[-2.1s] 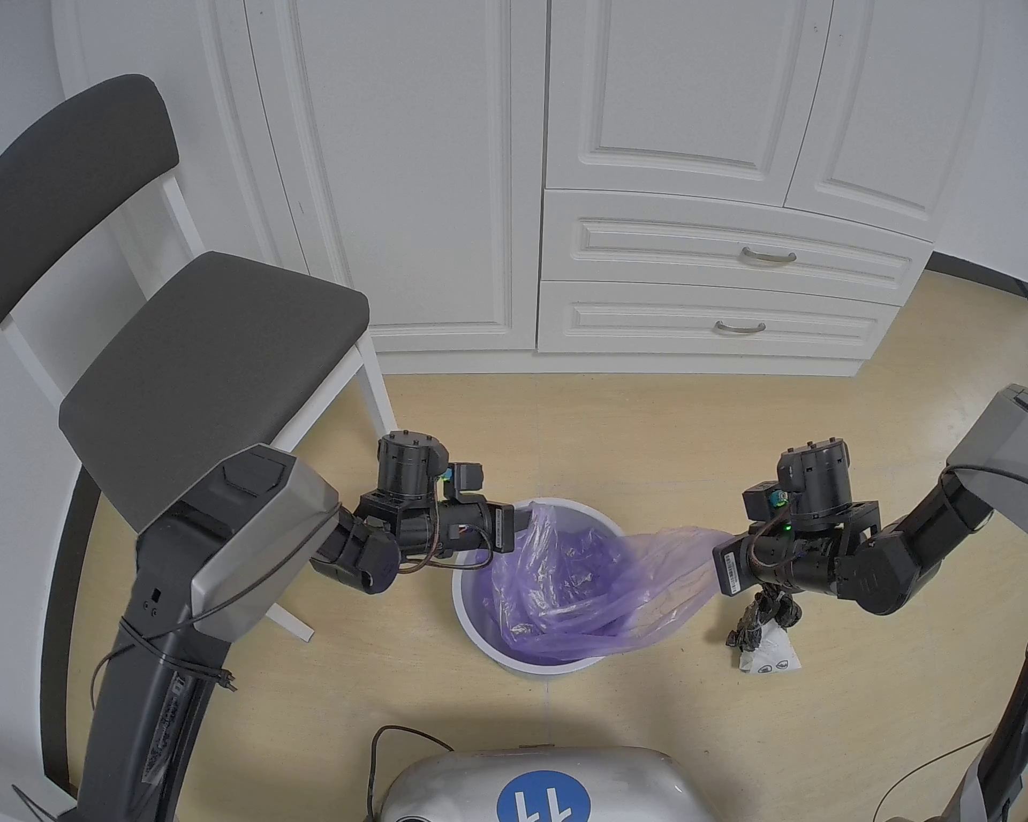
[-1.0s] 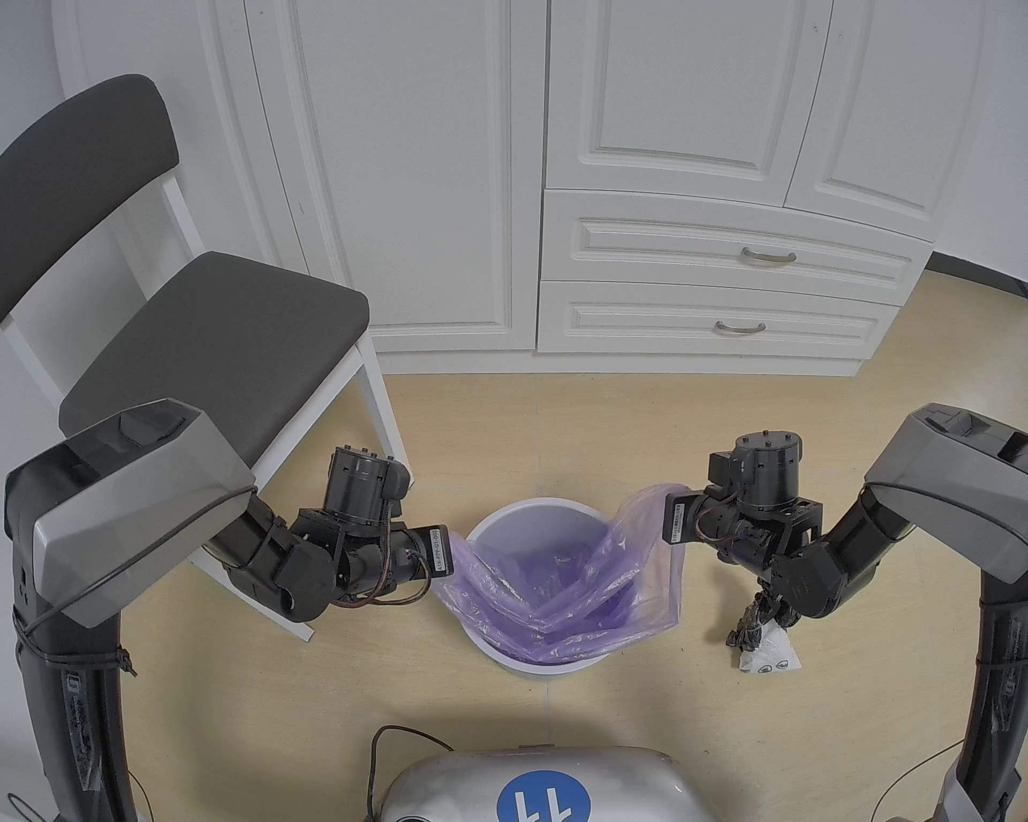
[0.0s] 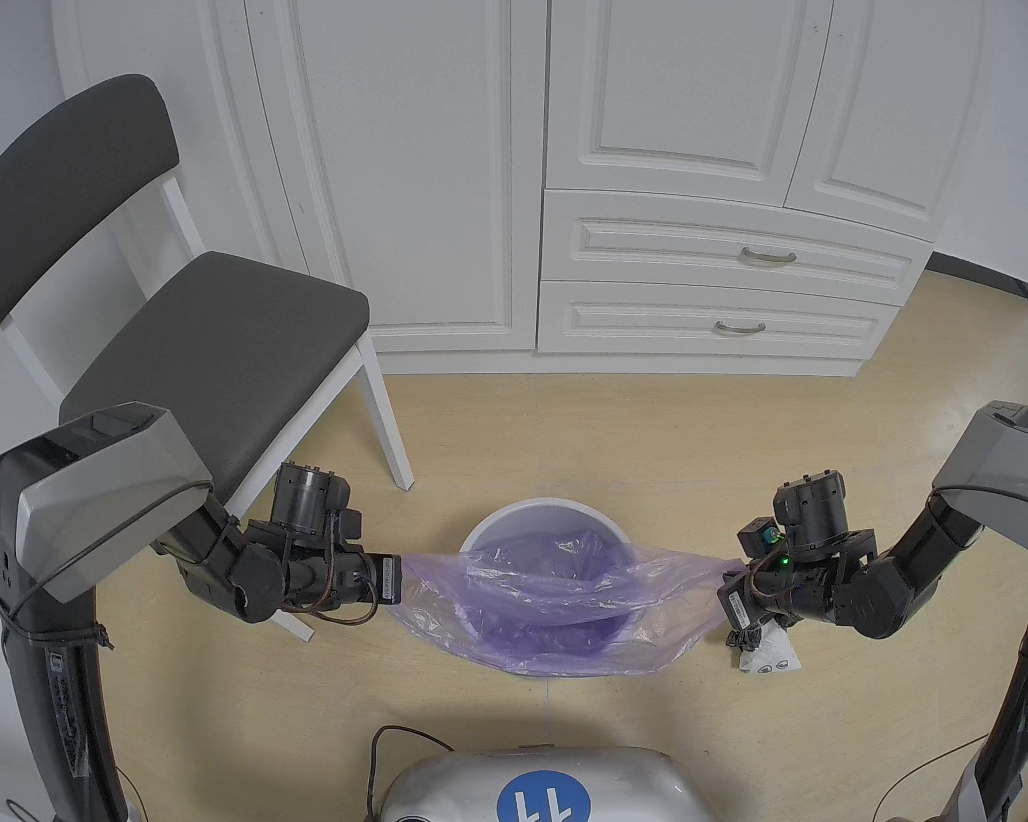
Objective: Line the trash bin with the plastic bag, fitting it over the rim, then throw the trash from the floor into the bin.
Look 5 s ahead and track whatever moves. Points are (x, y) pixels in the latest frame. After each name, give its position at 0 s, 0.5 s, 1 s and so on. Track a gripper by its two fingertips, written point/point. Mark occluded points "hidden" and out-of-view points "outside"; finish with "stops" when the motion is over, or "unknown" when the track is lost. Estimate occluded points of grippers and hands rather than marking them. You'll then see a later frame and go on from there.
purple plastic bag: (561, 605) (551, 612) (548, 617) (546, 623) (547, 625) (548, 624) (544, 623) (543, 623) (547, 622) (551, 615) (554, 603)
robot's left gripper: (397, 576)/(400, 576) (380, 590)/(384, 590) (375, 598)/(378, 599) (391, 586)/(394, 587) (390, 581)/(394, 582) (393, 576)/(397, 577) (394, 574)/(397, 575) (392, 572)/(396, 572) (368, 567)/(431, 577) (373, 557)/(437, 568) (373, 526)/(438, 537)
robot's right gripper: (728, 578)/(731, 576) (732, 606)/(735, 603) (724, 622)/(727, 619) (692, 632)/(694, 629) (675, 657)/(725, 606) (699, 652)/(729, 603) (598, 640)/(657, 582) (536, 652)/(597, 596) (558, 625)/(616, 578) (587, 566)/(590, 564) (589, 490)/(593, 489)

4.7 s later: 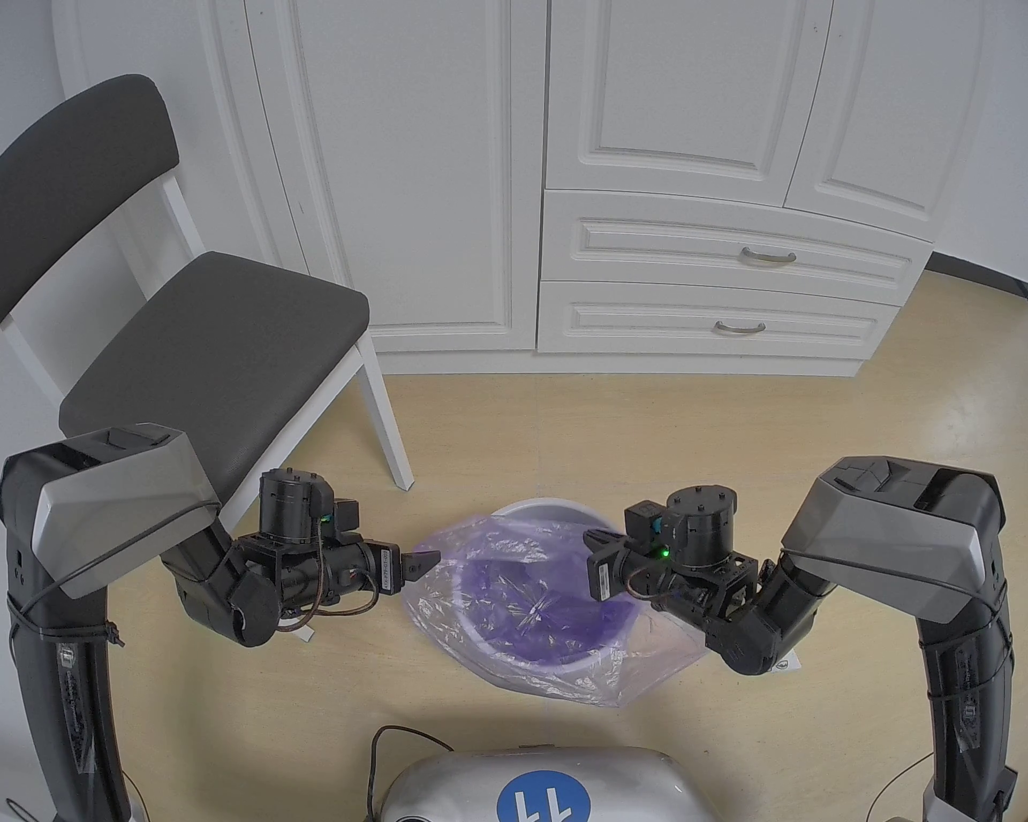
purple plastic bag: (553, 610) (556, 598) (560, 591) (564, 591) (564, 589) (566, 581) (567, 574) stops
robot's left gripper: (373, 544)/(437, 555) (372, 520)/(438, 532) (373, 514)/(438, 525) (374, 518)/(440, 530) (377, 526)/(443, 539) (380, 529)/(445, 543) (376, 523)/(442, 534) (382, 525)/(448, 534) (410, 544)/(477, 553) (407, 559)/(472, 573) (384, 533)/(447, 545)
robot's right gripper: (586, 536)/(589, 534) (594, 464)/(597, 464) (601, 460)/(606, 460) (622, 518)/(686, 511) (625, 539)/(678, 544) (646, 539)/(649, 539) (630, 488)/(633, 489) (600, 474)/(632, 491) (613, 500)/(672, 496) (628, 508)/(686, 500) (634, 511)/(692, 504)

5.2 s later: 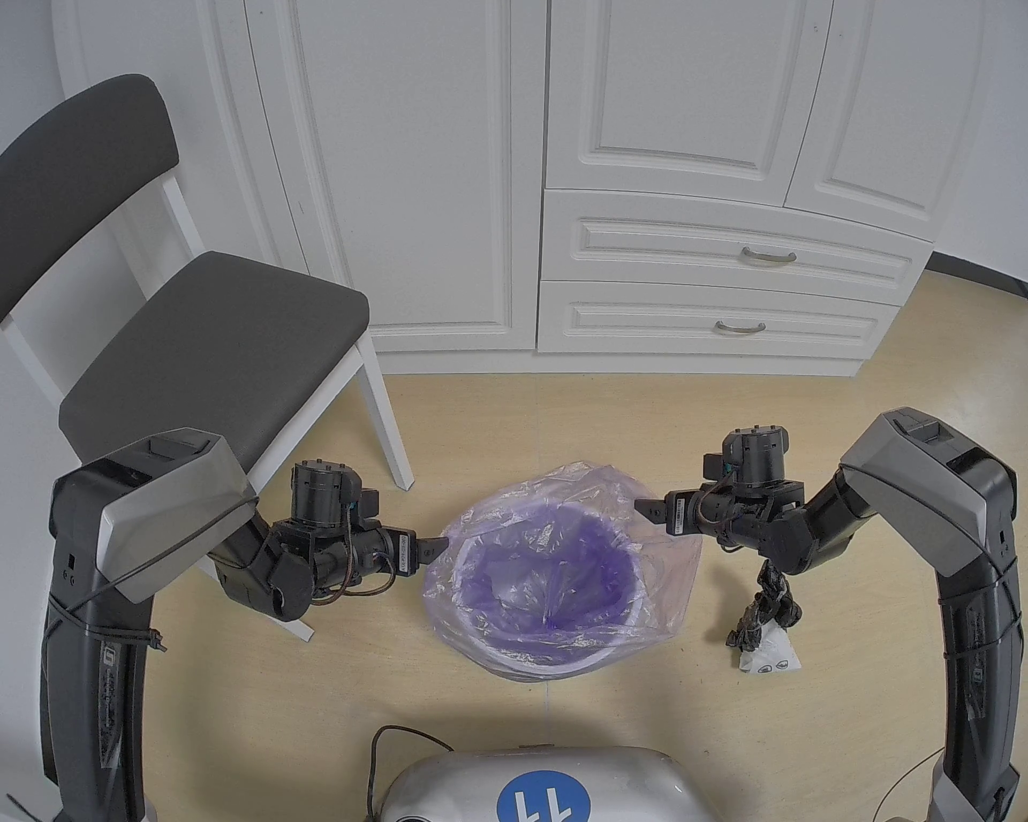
purple plastic bag: (562, 573) (556, 586) (549, 599) (549, 597) (559, 602) (562, 602) (561, 601) (534, 570) (518, 548) stops
round white trash bin: (546, 588) (548, 588) (548, 588) (548, 588) (549, 586) (549, 586) (549, 586) (524, 559) (510, 547) stops
robot's left gripper: (383, 530)/(445, 540) (386, 533)/(447, 540) (374, 549)/(434, 555) (369, 539)/(431, 547) (384, 591)/(444, 611) (412, 618)/(469, 641) (408, 605)/(466, 629) (379, 562)/(439, 584) (369, 545)/(430, 566) (370, 538)/(431, 560) (368, 536)/(431, 558)
robot's right gripper: (638, 505)/(696, 499) (639, 523)/(695, 524) (635, 547)/(691, 547) (663, 531)/(721, 518) (696, 531)/(755, 503) (695, 598)/(743, 549) (640, 644)/(692, 601) (622, 582)/(685, 563) (600, 525)/(666, 523) (615, 515)/(681, 509) (551, 535)/(625, 533)

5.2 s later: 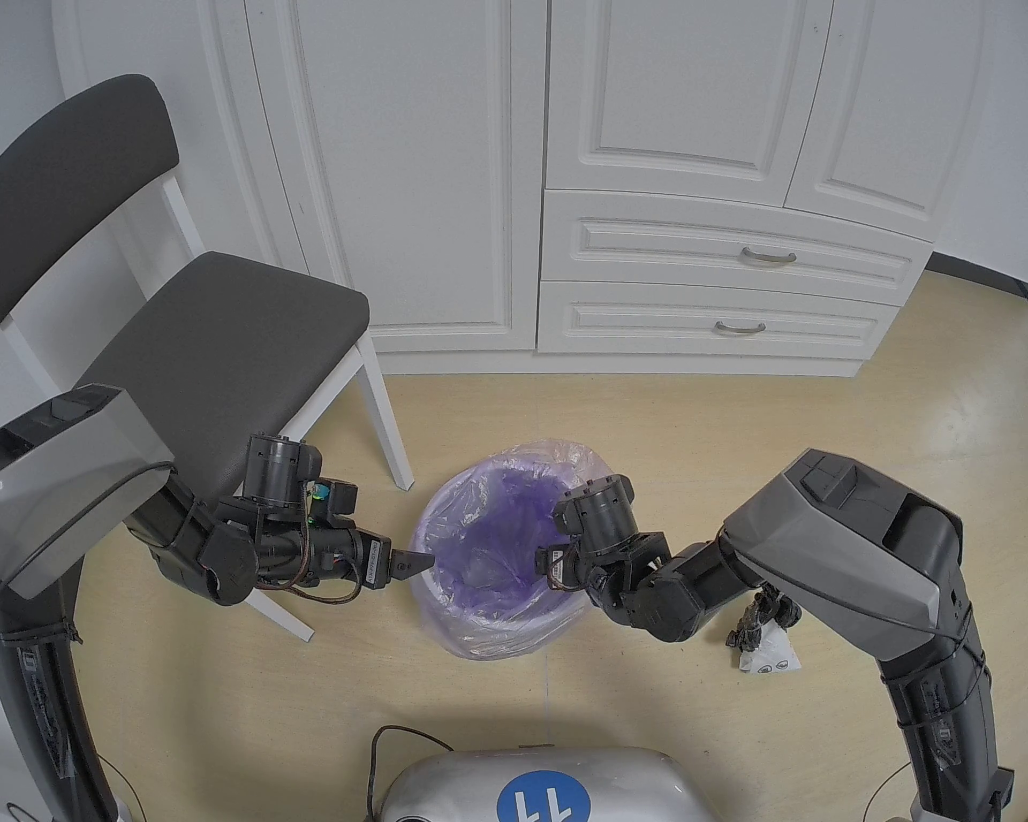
robot's left gripper: (368, 536)/(431, 558) (369, 537)/(432, 558) (370, 536)/(432, 557) (374, 549)/(436, 571) (387, 549)/(447, 567) (402, 560)/(466, 571) (374, 554)/(439, 569) (349, 541)/(413, 559) (342, 552)/(405, 572) (354, 566)/(415, 581) (362, 570)/(423, 583)
robot's right gripper: (547, 548)/(622, 543) (596, 596)/(665, 565) (612, 606)/(675, 575) (605, 615)/(668, 593) (592, 652)/(654, 624) (592, 657)/(655, 628) (593, 657)/(655, 628) (606, 637)/(668, 609) (621, 603)/(684, 579) (627, 557)/(691, 542) (613, 552)/(675, 554)

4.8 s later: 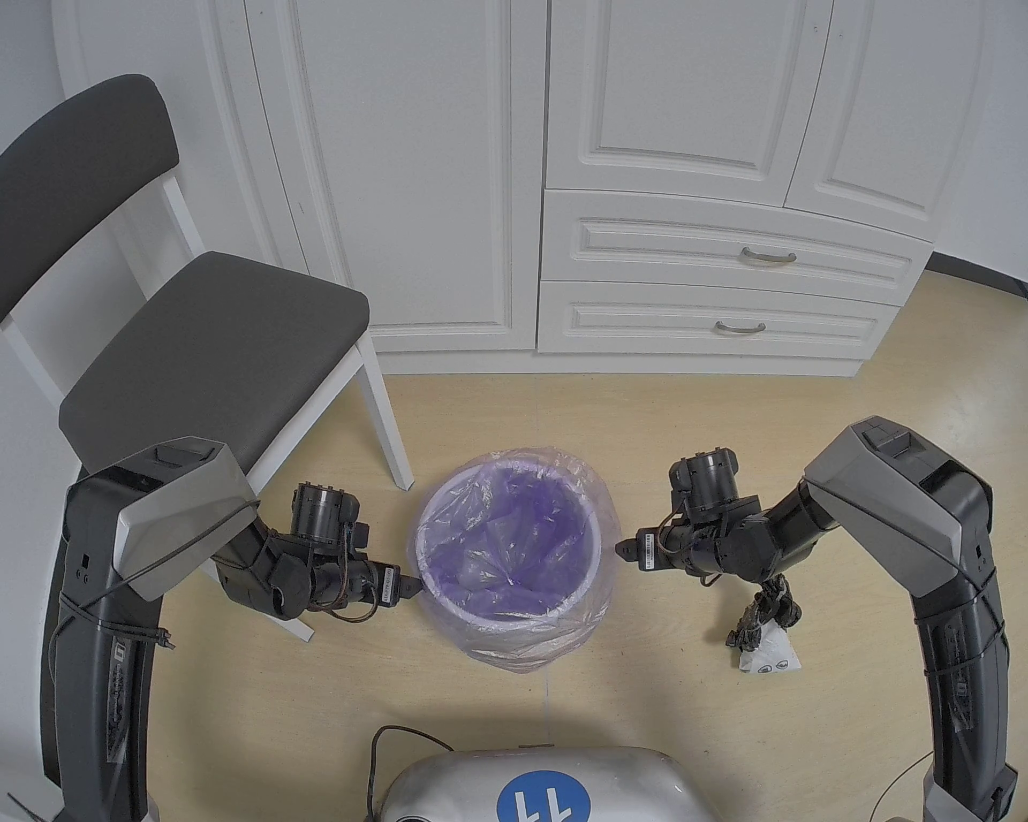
purple plastic bag: (514, 557) (512, 559) (512, 559) (510, 558) (510, 557) (518, 561) (535, 569) (537, 575) (532, 589) (527, 581) (527, 581)
round white trash bin: (508, 547) (508, 547) (508, 547) (508, 547) (509, 548) (519, 551) (535, 561) (535, 565) (527, 584) (528, 572) (528, 572)
robot's left gripper: (359, 569)/(420, 582) (363, 572)/(424, 585) (362, 571)/(424, 583) (341, 563)/(402, 578) (335, 516)/(396, 519) (368, 520)/(429, 509) (389, 551)/(451, 547) (379, 559)/(442, 558) (369, 567)/(433, 571) (350, 552)/(414, 560) (341, 516)/(407, 527)
robot's right gripper: (621, 550)/(684, 544) (600, 554)/(661, 562) (605, 585)/(666, 593) (614, 566)/(673, 576) (622, 522)/(677, 539) (618, 510)/(673, 528) (622, 508)/(676, 526) (620, 528)/(676, 541) (601, 555)/(659, 565) (623, 538)/(679, 549) (630, 544)/(691, 542)

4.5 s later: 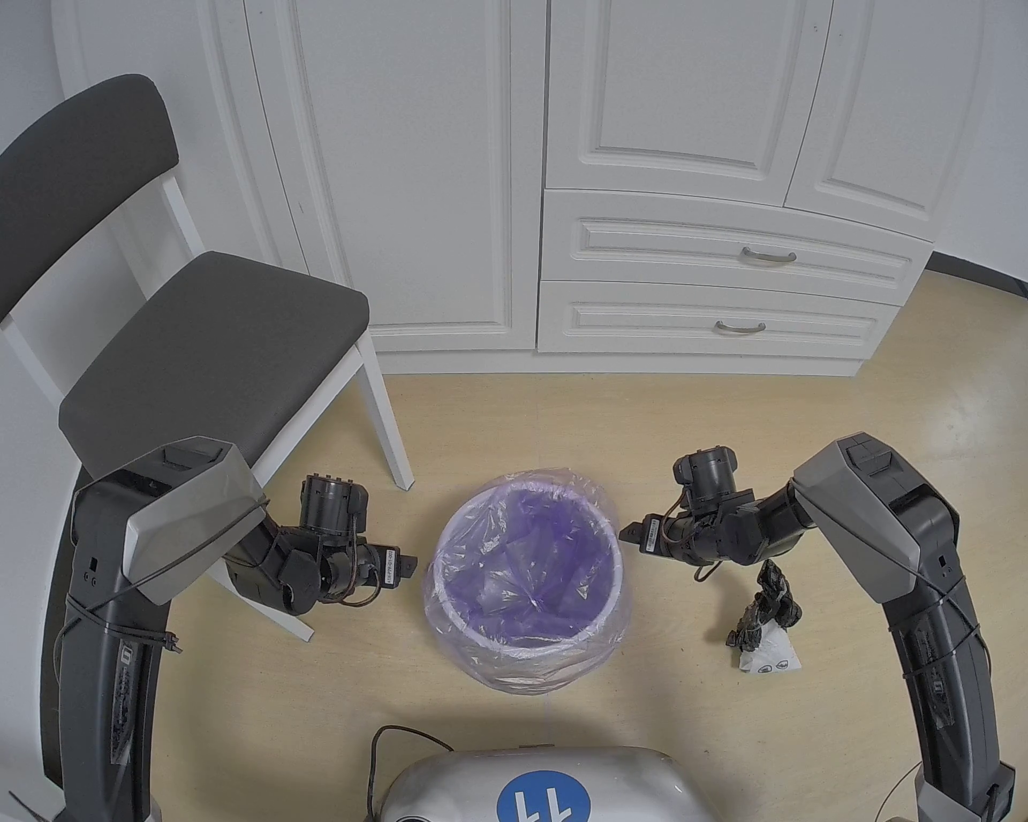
crumpled black and white wrapper: (766, 623) (766, 623) (766, 623) (766, 623) (766, 623) (766, 623) (766, 623) (766, 620) (763, 591) (732, 511) (642, 466)
robot's left gripper: (350, 552)/(414, 560) (341, 516)/(407, 527) (339, 480)/(411, 493) (342, 427)/(422, 445) (315, 386)/(398, 403) (304, 374)/(389, 390) (302, 373)/(386, 391) (308, 379)/(394, 401) (293, 356)/(383, 380) (232, 309)/(321, 324) (167, 265)/(256, 267)
robot's right gripper: (623, 538)/(679, 549) (630, 544)/(691, 542) (666, 521)/(726, 490) (723, 516)/(775, 503) (743, 551)/(790, 550) (731, 576)/(777, 577) (732, 600)/(781, 598) (744, 603)/(768, 602) (759, 570)/(762, 570) (751, 465)/(754, 465) (713, 335)/(717, 335)

